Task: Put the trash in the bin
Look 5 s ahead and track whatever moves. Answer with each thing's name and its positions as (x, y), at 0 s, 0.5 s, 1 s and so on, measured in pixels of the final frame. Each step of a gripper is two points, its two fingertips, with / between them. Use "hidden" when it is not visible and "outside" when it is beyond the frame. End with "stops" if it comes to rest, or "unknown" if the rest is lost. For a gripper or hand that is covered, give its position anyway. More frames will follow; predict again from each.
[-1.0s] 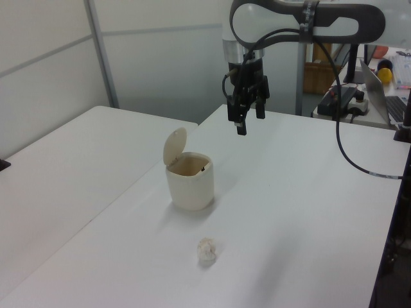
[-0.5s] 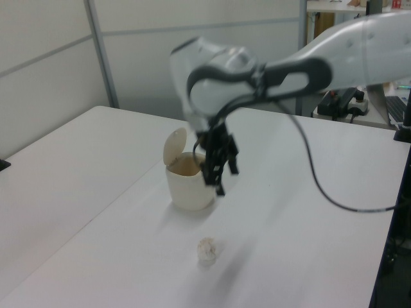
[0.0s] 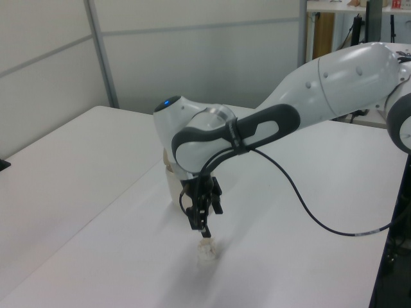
crumpled white paper ball: (207, 249) (207, 249) (206, 237) (199, 183) (203, 140) (194, 150) hidden hidden hidden hidden hidden
black robot gripper: (207, 236)/(219, 213) (204, 257)/(214, 232) (205, 246)/(210, 235) (198, 190)/(203, 180) (201, 143)/(207, 134) (190, 143)/(201, 131) (190, 142)/(206, 126) (212, 136)/(230, 118) (230, 134)/(250, 116) (231, 135)/(250, 118) (234, 140)/(252, 122)

